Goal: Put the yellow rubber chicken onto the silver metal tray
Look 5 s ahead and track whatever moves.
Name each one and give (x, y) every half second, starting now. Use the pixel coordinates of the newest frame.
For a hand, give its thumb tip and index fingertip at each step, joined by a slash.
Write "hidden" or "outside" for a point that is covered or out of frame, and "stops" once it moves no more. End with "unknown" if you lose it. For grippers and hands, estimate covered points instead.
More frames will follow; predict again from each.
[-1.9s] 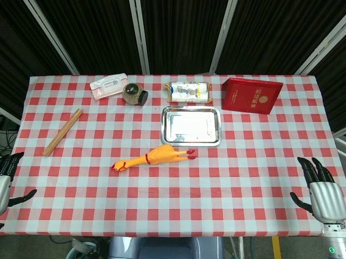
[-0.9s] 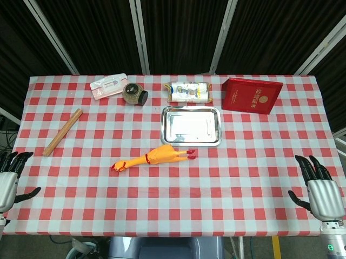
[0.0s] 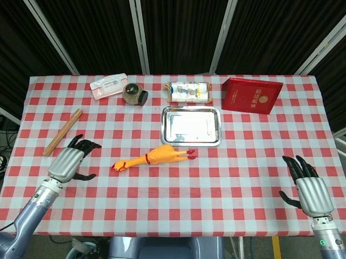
yellow rubber chicken: (156, 157) (156, 157) (156, 157) (156, 157) (156, 155) (164, 154) (179, 154) (195, 155) (207, 158) (210, 161) (210, 161)
left hand: (96, 175)/(101, 147) (129, 176)/(136, 152) (139, 170)/(144, 149) (142, 166)/(143, 156) (140, 161)/(143, 152) (146, 157)/(150, 149) (160, 156)/(165, 147) (177, 157)/(182, 148) (189, 161)/(195, 152) (194, 164)/(199, 155) (194, 166)/(198, 157)
right hand: (280, 192)/(283, 156) (283, 196)/(286, 160) (283, 197)/(288, 161) (288, 199)/(293, 163) (282, 199)/(287, 162) (260, 198)/(261, 159) (234, 189)/(233, 149) (222, 180)/(221, 141) (217, 175)/(216, 137) (216, 171)/(216, 141) (219, 169)/(217, 149)

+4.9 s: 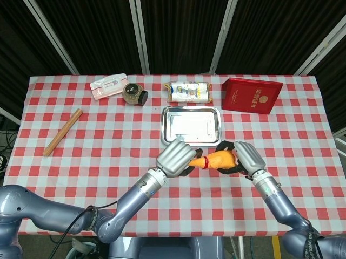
left hand: (194, 167)/(198, 158) (194, 164)/(196, 155) (195, 163)/(196, 154) (196, 165)/(197, 156) (196, 166)/(198, 157) (196, 164)/(196, 155) (197, 164)/(197, 155) (197, 167)/(198, 157) (197, 167)/(198, 158) (197, 165)/(197, 156) (189, 160)/(188, 151)
right hand: (218, 169)/(216, 151) (221, 169)/(219, 144) (224, 170)/(221, 141) (224, 169)/(221, 145) (223, 167)/(221, 149) (224, 172)/(221, 143) (225, 174)/(221, 142) (225, 170)/(222, 146) (225, 167)/(224, 149) (229, 173)/(227, 141) (243, 173)/(246, 132)

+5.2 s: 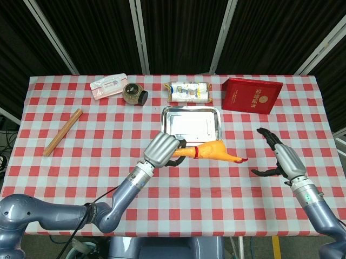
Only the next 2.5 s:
yellow rubber chicken: (202, 152) (186, 134) (185, 128) (190, 122) (195, 123) (195, 122)
left hand: (184, 156)/(183, 148) (170, 142)/(168, 133) (171, 137)/(167, 128) (176, 133)/(173, 122) (181, 134)/(177, 117) (176, 132)/(174, 103)
right hand: (251, 170)/(257, 129) (263, 172)/(270, 131) (269, 172)/(277, 132) (274, 171)/(283, 131) (278, 170)/(289, 130) (277, 170)/(288, 130)

